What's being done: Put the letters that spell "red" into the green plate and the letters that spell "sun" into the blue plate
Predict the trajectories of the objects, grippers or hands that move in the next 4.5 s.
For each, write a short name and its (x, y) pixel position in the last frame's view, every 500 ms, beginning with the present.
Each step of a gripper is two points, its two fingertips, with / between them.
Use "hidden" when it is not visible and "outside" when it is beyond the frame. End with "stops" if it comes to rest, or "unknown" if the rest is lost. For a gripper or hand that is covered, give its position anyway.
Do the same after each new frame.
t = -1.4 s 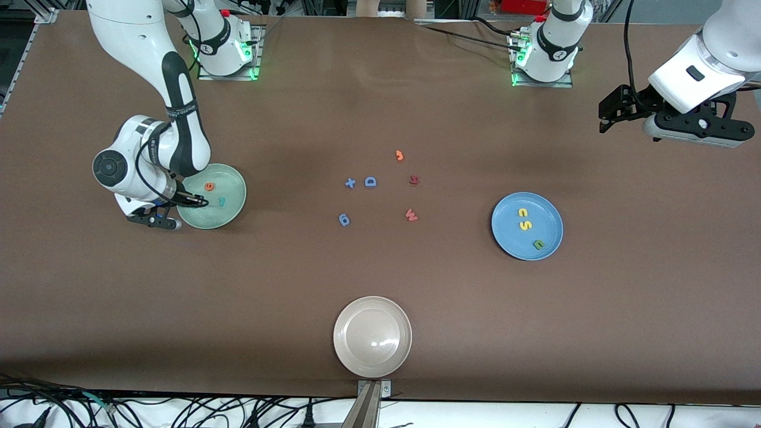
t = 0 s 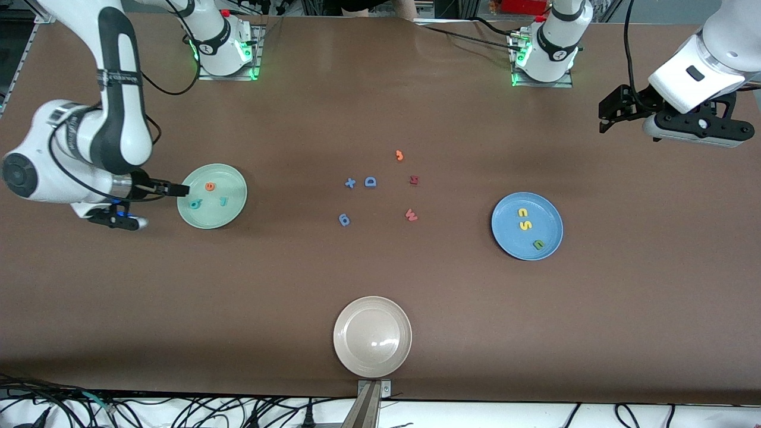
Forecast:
robot's right gripper: (155, 184)/(186, 190) (97, 172)/(136, 175) (78, 167)/(122, 169) (71, 166)/(116, 168) (73, 168)/(118, 170) (54, 172)/(102, 174) (44, 181)/(91, 183) (38, 180)/(87, 182) (70, 179)/(113, 186) (71, 179)/(114, 186)

